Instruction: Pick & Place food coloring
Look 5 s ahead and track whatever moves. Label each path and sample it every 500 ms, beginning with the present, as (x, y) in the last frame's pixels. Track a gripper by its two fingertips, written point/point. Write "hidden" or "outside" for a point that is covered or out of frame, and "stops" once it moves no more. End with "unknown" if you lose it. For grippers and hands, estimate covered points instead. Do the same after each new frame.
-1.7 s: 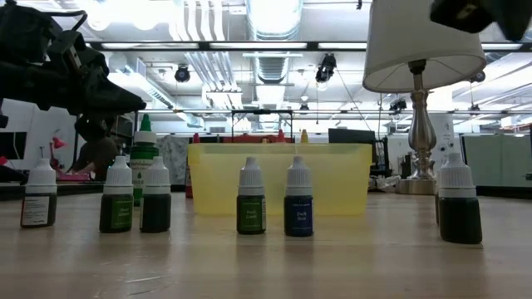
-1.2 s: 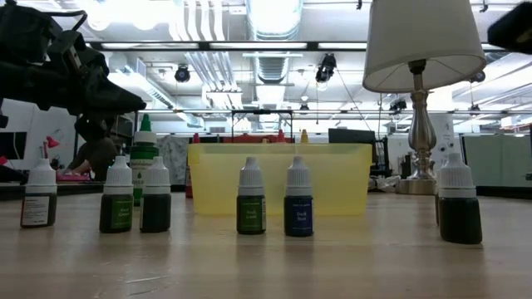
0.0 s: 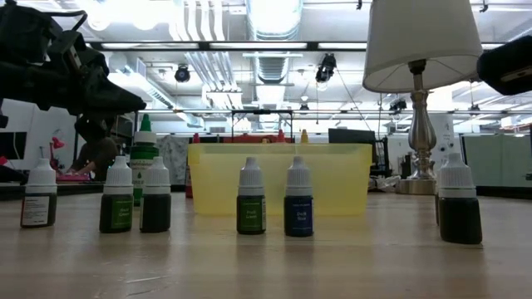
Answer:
dark food coloring bottle: hidden hidden hidden hidden hidden hidden hidden (342, 109) (329, 139) (329, 166) hidden
robot's right gripper: outside outside outside outside outside (476, 89)/(466, 95) (366, 83)/(363, 86) (344, 105)/(341, 108) (326, 132)/(325, 134) (323, 156)/(321, 157) (324, 177)/(323, 178)

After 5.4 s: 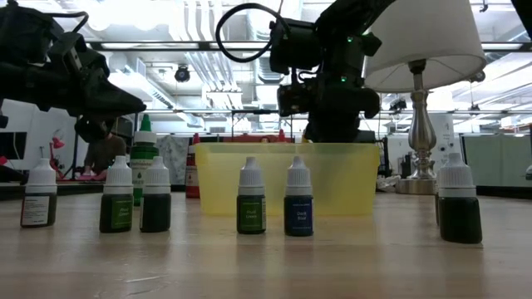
robot's right gripper: (323, 179)/(322, 180) (321, 179)/(320, 179) (324, 182)/(323, 182) (324, 182)/(322, 182) (324, 180)/(321, 181) (323, 176)/(320, 177) (326, 147)/(324, 150) (346, 105)/(340, 111) (364, 64)/(351, 77) outside/(394, 11) outside

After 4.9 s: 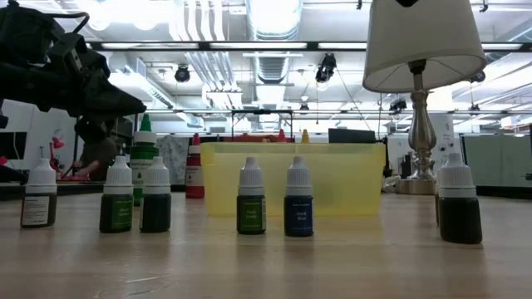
robot's right gripper: outside outside outside outside/(436, 12) (478, 45)/(427, 73) (464, 110)/(419, 124) (456, 149)/(412, 156) (469, 181)/(424, 184) (466, 185)/(423, 187) (460, 191)/(439, 193) (459, 190)/(447, 191)

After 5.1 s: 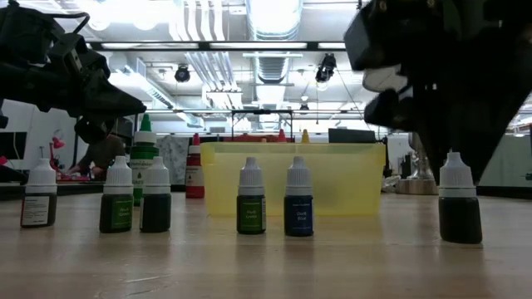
orange-label food coloring bottle: hidden (426, 88) (373, 66) (348, 81) (339, 127) (338, 166) (344, 181) hidden hidden hidden hidden
robot's right gripper: (461, 180)/(449, 182) (427, 83)/(419, 89) (376, 56)/(371, 62) (350, 73)/(347, 77) (344, 120)/(341, 122) (340, 154)/(338, 155) (338, 172)/(336, 173) (339, 180)/(337, 181) stops

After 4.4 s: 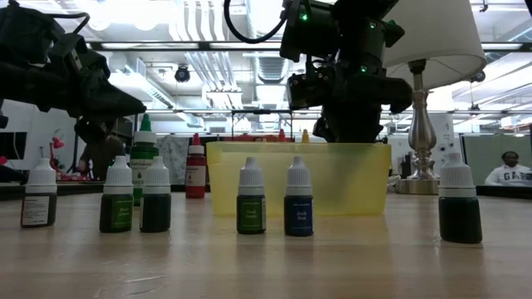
robot's right gripper: (338, 181)/(336, 182) (340, 181)/(336, 182) (340, 181)/(335, 182) (337, 176)/(331, 177) (333, 139)/(326, 144) (360, 58)/(348, 71) outside/(402, 22) (508, 10)/(473, 40) outside/(466, 8) outside (466, 54)/(420, 81)

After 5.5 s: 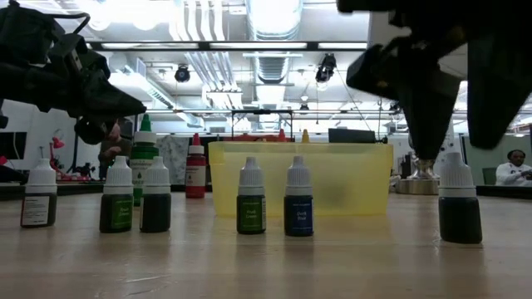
brown-label food coloring bottle: (459, 201) (459, 201) (459, 201) (457, 191) (447, 157) (436, 179) (424, 202) (415, 220) stops
robot's right gripper: (476, 145)/(429, 155) (481, 169)/(436, 174) (468, 172)/(446, 174) (460, 167)/(452, 168) (438, 113)/(438, 113) (437, 119)/(437, 119) (449, 112)/(441, 115) (484, 102)/(423, 119) (518, 108)/(428, 118) (499, 127)/(421, 133) (466, 144)/(400, 146)

